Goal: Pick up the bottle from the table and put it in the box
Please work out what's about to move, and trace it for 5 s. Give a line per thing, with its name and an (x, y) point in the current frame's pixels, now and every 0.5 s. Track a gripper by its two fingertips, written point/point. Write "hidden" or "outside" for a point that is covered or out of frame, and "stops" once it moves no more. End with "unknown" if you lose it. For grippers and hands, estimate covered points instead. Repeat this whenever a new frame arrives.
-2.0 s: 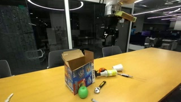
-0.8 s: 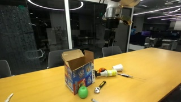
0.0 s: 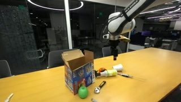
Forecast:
white and yellow spray bottle: (107, 73) (107, 73) (107, 73) (107, 73) (107, 73) (107, 73) (108, 74) (109, 75) (111, 74) (113, 64) (113, 49)
gripper: (113, 55)/(115, 60) (116, 63)/(119, 67) (114, 66)/(117, 70) (111, 66)/(114, 70) (110, 68)/(112, 72) (110, 71)/(113, 74) (111, 72)/(114, 75) (112, 75)/(114, 77) (115, 75)/(117, 77) (118, 65)/(118, 66) (118, 49)/(118, 51)

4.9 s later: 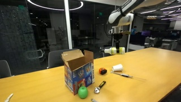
white and yellow spray bottle: (114, 51) (105, 41) (93, 39) (83, 41) (79, 48) (79, 52) (78, 60) (77, 63) stops
gripper: (119, 51)/(118, 53) (110, 39)/(108, 40) (96, 36)/(93, 37) (87, 42)/(82, 42) (83, 50)/(79, 50) (84, 54)/(79, 54) (85, 53)/(78, 53) (85, 52)/(78, 52) (92, 46)/(85, 46) (108, 30)/(99, 31) (124, 34)/(113, 36)

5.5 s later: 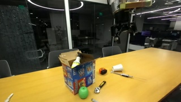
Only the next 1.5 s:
gripper: (132, 40)/(120, 43) (134, 44)/(122, 46) (136, 48)/(127, 50) (138, 49)/(129, 52)

